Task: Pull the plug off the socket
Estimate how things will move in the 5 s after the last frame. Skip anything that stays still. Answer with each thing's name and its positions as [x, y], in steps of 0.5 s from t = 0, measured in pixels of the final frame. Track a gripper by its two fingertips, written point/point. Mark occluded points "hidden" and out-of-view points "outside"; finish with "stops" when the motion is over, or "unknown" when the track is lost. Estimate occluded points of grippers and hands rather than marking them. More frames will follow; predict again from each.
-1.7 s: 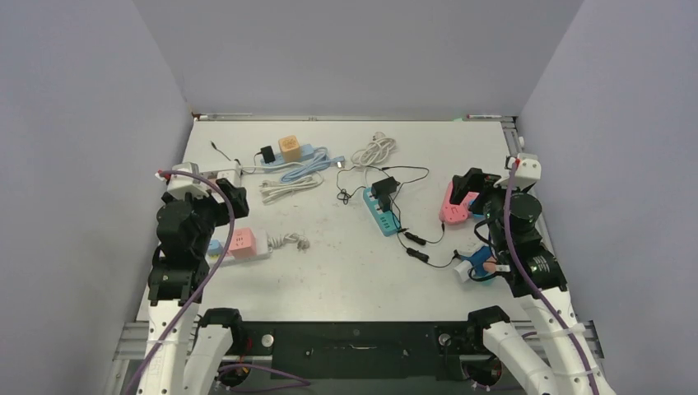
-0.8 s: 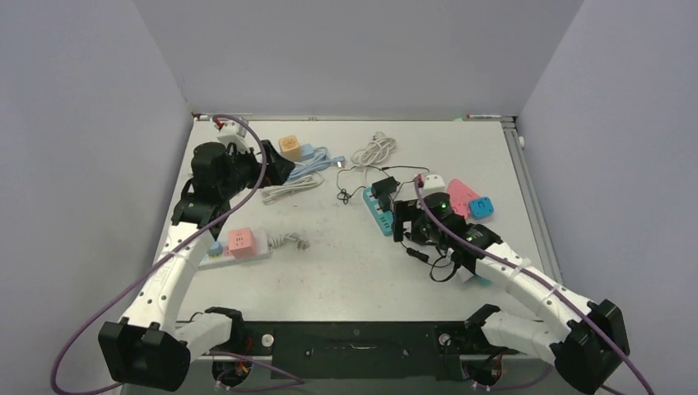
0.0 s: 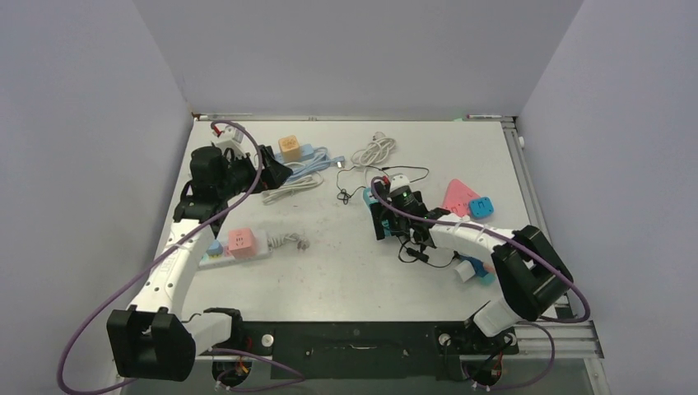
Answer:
teal power strip: [381, 212] [377, 213] hidden hidden hidden hidden [344, 265] stops
large black power adapter: [384, 188] [385, 188] [368, 209] [351, 230] [352, 234] [353, 239] [351, 233] [350, 238] hidden hidden hidden
coiled white power cord: [372, 153] [372, 153] [361, 170] [349, 187] [347, 190] stops
robot's left gripper: [269, 175]/[292, 171] [271, 178]/[294, 174] [275, 180]/[299, 177] [275, 181]/[299, 178] [277, 182]/[301, 178] [279, 183]/[304, 180] [280, 184]/[305, 182] [324, 221]/[346, 222] [336, 237]/[351, 236] [338, 242]/[349, 241] [338, 243]/[348, 242]
robot's right gripper: [378, 229]/[405, 221] [369, 229]/[389, 218] [368, 231]/[381, 225] [339, 272]/[353, 265] [326, 287]/[341, 281] [331, 279]/[360, 270] [339, 246]/[371, 241] [351, 248]/[382, 241] [337, 258]/[365, 250] [336, 256]/[355, 249] [328, 255]/[348, 247]

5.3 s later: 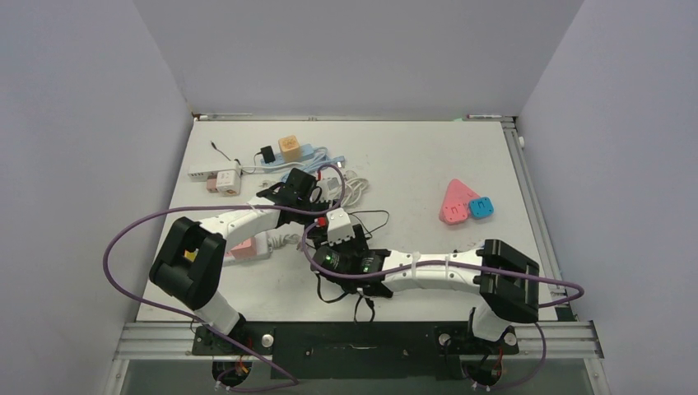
robot's left gripper: [337, 242]/[348, 242] [338, 242]/[347, 242] [339, 242]/[345, 242] [341, 242]/[345, 242] [345, 241]/[348, 242] [348, 242]/[351, 243] stops
robot's right gripper: [331, 252]/[351, 245] [337, 255]/[353, 249] [342, 254]/[349, 252] [342, 253]/[350, 251] [346, 252]/[353, 250] stops

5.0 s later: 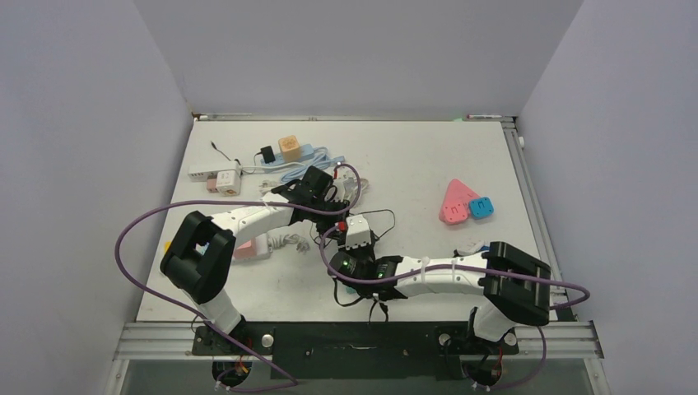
small black plug adapter: hidden hidden hidden [365, 247] [382, 220] [399, 192] [410, 175] hidden hidden hidden [405, 183]
robot's left gripper: [351, 243]/[354, 243] [352, 243]/[355, 243] [352, 242]/[355, 243] [352, 242]/[355, 242] [350, 240]/[352, 241] [345, 237]/[347, 238] [342, 235]/[345, 236] [334, 224]/[343, 227] [318, 214]/[340, 219] [303, 201]/[328, 203] [298, 201]/[325, 204]
robot's right gripper: [349, 254]/[356, 253] [353, 253]/[360, 251] [353, 251]/[360, 250] [359, 243]/[367, 242] [367, 218]/[374, 216] [390, 178]/[399, 178] [414, 151]/[422, 152] [402, 165]/[409, 165] [406, 176]/[413, 177] [404, 187]/[419, 189] [403, 173]/[425, 177]

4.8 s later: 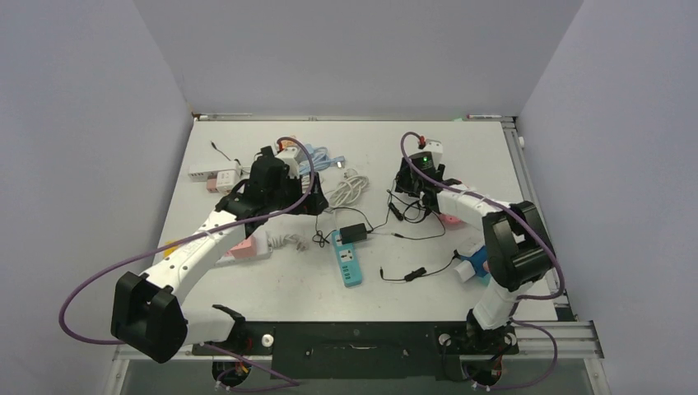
teal power strip: [347, 259] [347, 259] [347, 259] [347, 259] [347, 259] [343, 261] [336, 264] [342, 259] [355, 249] stops
large black power adapter: [353, 232] [353, 232] hidden hidden hidden [351, 238] [353, 244] [364, 246] [379, 243] stops
coiled white power cord: [346, 191] [346, 191] [346, 191] [346, 191] [346, 191] [346, 191] [350, 192] [363, 191] [375, 187] stops
robot's left gripper: [302, 202]/[328, 204] [282, 190]/[310, 189] [282, 191]/[310, 190] [283, 191]/[310, 190] [283, 192]/[310, 190] [283, 192]/[310, 190] [284, 192]/[310, 191] [301, 215]/[327, 221] [318, 242]/[340, 258] [329, 247]/[349, 263] [335, 247]/[352, 252]
robot's right gripper: [402, 184]/[420, 187] [380, 175]/[411, 173] [337, 242]/[357, 220] [335, 245]/[351, 218] [339, 245]/[353, 219] [345, 246]/[357, 227] [348, 253]/[356, 243] [366, 254]/[376, 249] [379, 248]/[389, 246] stops

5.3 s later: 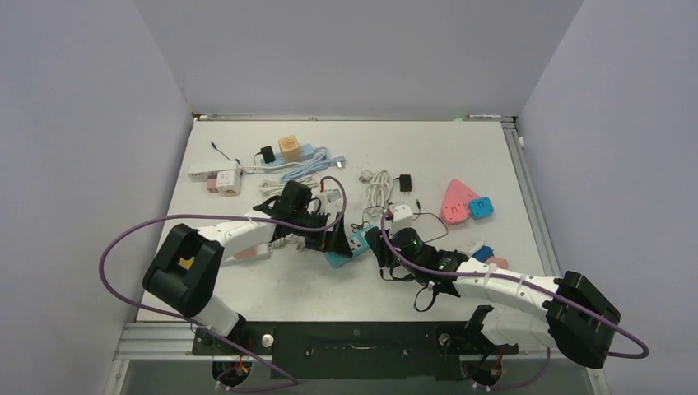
robot's left gripper: [336, 253]/[353, 256] [338, 256]/[350, 255] [342, 254]/[346, 253] [342, 255]/[346, 254] [341, 256]/[345, 255] [340, 254]/[344, 254] [339, 252]/[343, 252] stops
robot's right gripper: [374, 249]/[383, 246] [373, 247]/[381, 244] [374, 249]/[385, 245] [365, 247]/[388, 239] [370, 247]/[383, 243] [368, 243]/[377, 240] [367, 239]/[375, 236] [367, 238]/[374, 236] [364, 239]/[372, 236] stops

